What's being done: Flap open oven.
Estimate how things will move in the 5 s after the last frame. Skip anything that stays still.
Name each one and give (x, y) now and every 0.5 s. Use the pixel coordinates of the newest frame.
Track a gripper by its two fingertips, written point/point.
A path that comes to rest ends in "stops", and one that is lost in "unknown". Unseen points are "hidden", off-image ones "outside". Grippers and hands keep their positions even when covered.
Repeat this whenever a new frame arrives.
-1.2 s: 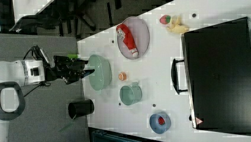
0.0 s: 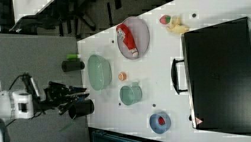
oven door with black handle: (185, 77) (185, 77) (185, 77) (185, 77) (185, 77) (185, 77) (185, 77) (182, 76) (180, 76) (178, 75) (177, 75)
robot gripper: (86, 89)/(89, 94) (101, 93)/(103, 97) (126, 91)/(126, 94) (151, 88)/(149, 91) (175, 86)/(173, 89) (181, 83)/(178, 84) (184, 80)/(181, 81) (180, 79)/(177, 79) (176, 78)/(174, 79) (172, 78)/(170, 79) (170, 77)/(168, 78)

